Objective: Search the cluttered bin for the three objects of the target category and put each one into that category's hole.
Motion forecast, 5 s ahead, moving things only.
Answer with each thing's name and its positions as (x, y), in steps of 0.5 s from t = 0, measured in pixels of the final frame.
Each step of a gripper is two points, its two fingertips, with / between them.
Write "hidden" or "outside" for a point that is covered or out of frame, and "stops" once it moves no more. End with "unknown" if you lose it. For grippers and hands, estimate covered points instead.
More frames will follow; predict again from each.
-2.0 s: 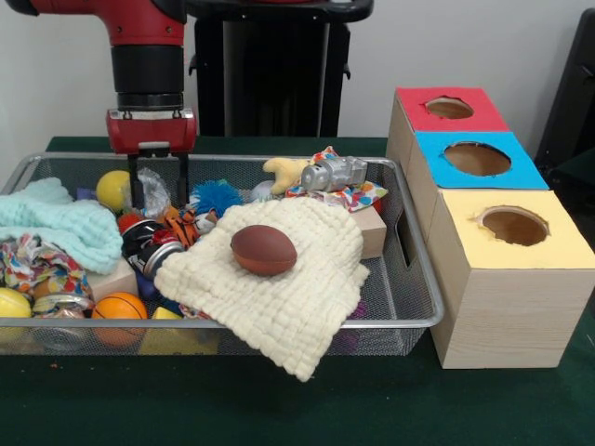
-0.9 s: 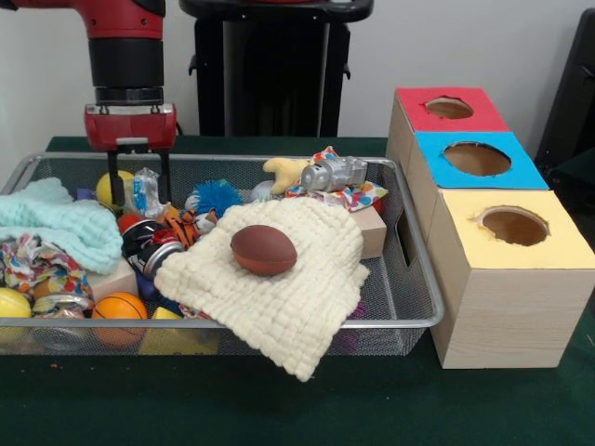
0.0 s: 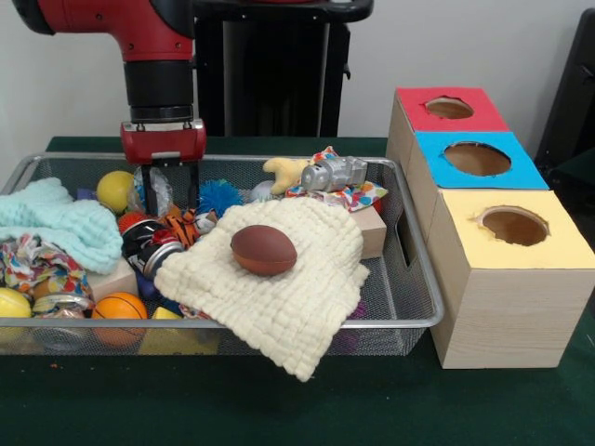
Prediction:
crushed clear plastic bottle: (151, 191) (150, 191) (149, 192) (149, 192) (147, 190) (146, 189) (147, 189) (149, 190) (151, 189) (156, 180) (165, 176)
gripper: (186, 213)/(155, 215) (181, 211)/(150, 214) (151, 203)/(118, 205) (143, 199)/(110, 199) (149, 201)/(116, 202) (155, 208)/(124, 209) (155, 210)/(124, 210) (145, 213)/(129, 213) (148, 211)/(132, 212) (157, 205)/(142, 206) (171, 202)/(154, 202)

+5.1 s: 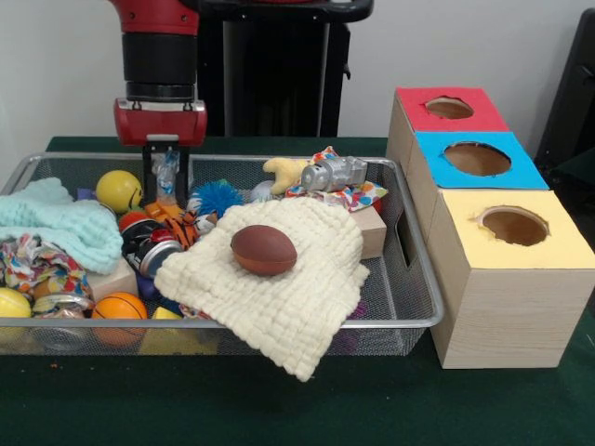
crushed clear plastic bottle: (167, 175) (182, 168) (241, 162) (322, 156) (354, 135) (379, 114) (435, 109) (485, 113) (474, 134) (464, 143) (467, 146)
gripper: (172, 201)/(155, 202) (188, 194)/(172, 195) (227, 192)/(212, 193) (334, 185)/(322, 186) (363, 164)/(351, 166) (394, 140)/(381, 142) (469, 127)/(457, 129) (504, 140)/(492, 142) (484, 160)/(472, 163) (478, 168)/(467, 170) (480, 171)/(468, 173)

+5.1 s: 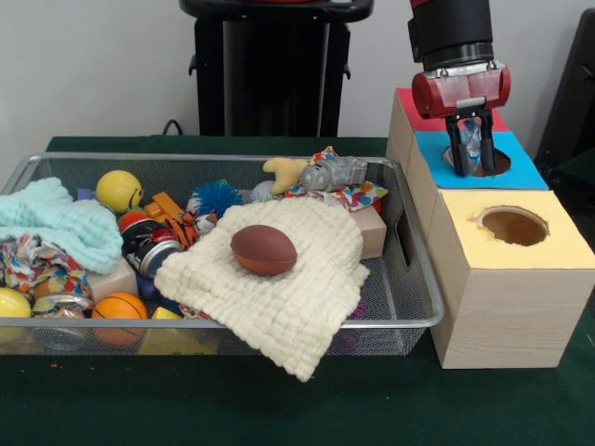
gripper: (480, 171)/(468, 173) (480, 171)/(468, 173) (480, 171)/(468, 173) (480, 171)/(468, 173) (482, 170)/(467, 173) (493, 168)/(462, 174) (492, 169)/(461, 174) (487, 161)/(455, 166) (452, 151)/(419, 155) (409, 155)/(374, 158) (383, 181)/(350, 185)

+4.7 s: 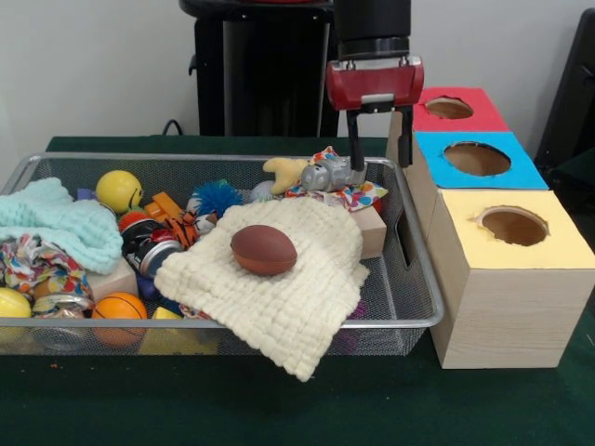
cream quilted cloth: (274, 277) (274, 277) (274, 277) (274, 277) (274, 277) (274, 277) (274, 278) (273, 278) (267, 278) (259, 279) (254, 280)
brown toy football: (264, 250) (264, 250) (264, 250) (264, 250) (264, 250) (264, 250) (261, 250) (251, 251) (240, 252) (229, 253) (224, 256)
gripper: (395, 168)/(361, 171) (371, 189)/(340, 193) (366, 196)/(336, 201) (351, 200)/(319, 205) (341, 203)/(307, 207) (330, 228)/(294, 231) (322, 252)/(286, 256) (306, 282)/(271, 285) (285, 292)/(251, 292) (268, 295)/(234, 294) (256, 302)/(221, 303)

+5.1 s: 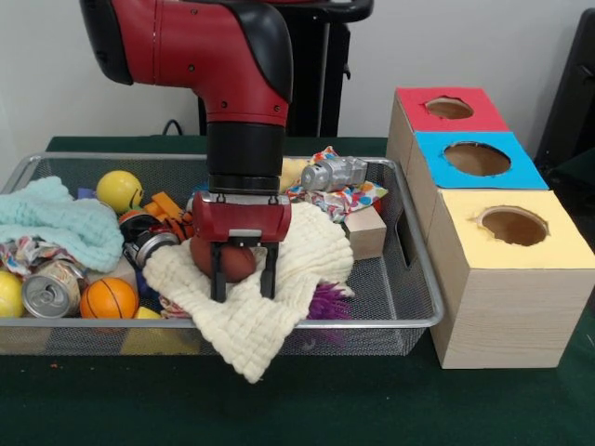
cream quilted cloth: (253, 281) (253, 282) (254, 281) (254, 279) (255, 272) (264, 259) (276, 251) (291, 243) (299, 238) (303, 237) (306, 237)
brown toy football: (223, 256) (225, 256) (228, 251) (229, 248) (228, 236) (230, 225) (239, 220) (247, 211) (252, 205) stops
gripper: (257, 302)/(222, 303) (258, 305)/(223, 306) (241, 306)/(241, 306) (240, 304)/(240, 304) (246, 285)/(246, 285) (254, 266)/(254, 266) (270, 259)/(270, 259) (287, 241)/(287, 241) (292, 231)/(292, 231) (297, 229)/(297, 229) (303, 232)/(303, 232)

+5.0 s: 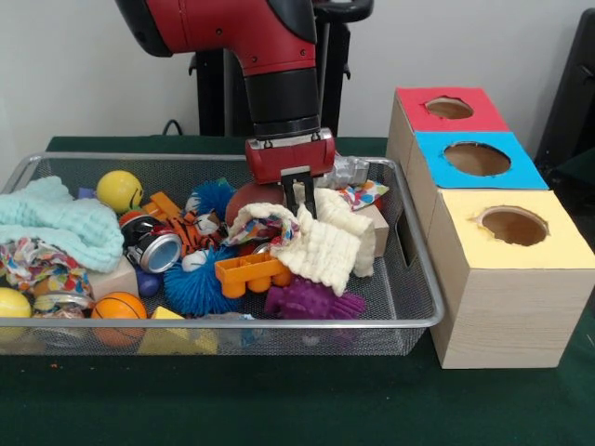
cream quilted cloth: (306, 237) (300, 230) (291, 223) (292, 224) (292, 224) (292, 223) (299, 224) (305, 224) (303, 223) (300, 221) (295, 221)
brown toy football: (256, 205) (246, 203) (236, 200) (238, 202) (236, 203) (236, 203) (244, 202) (249, 201) (247, 199) (243, 199) (232, 198)
gripper: (303, 232)/(303, 232) (290, 225)/(290, 225) (274, 221)/(274, 221) (280, 223)/(280, 223) (274, 223)/(274, 223) (275, 223)/(275, 223) (286, 222)/(286, 222) (295, 221)/(295, 221) (292, 219)/(292, 219) (290, 217)/(290, 217) (301, 213)/(276, 219)

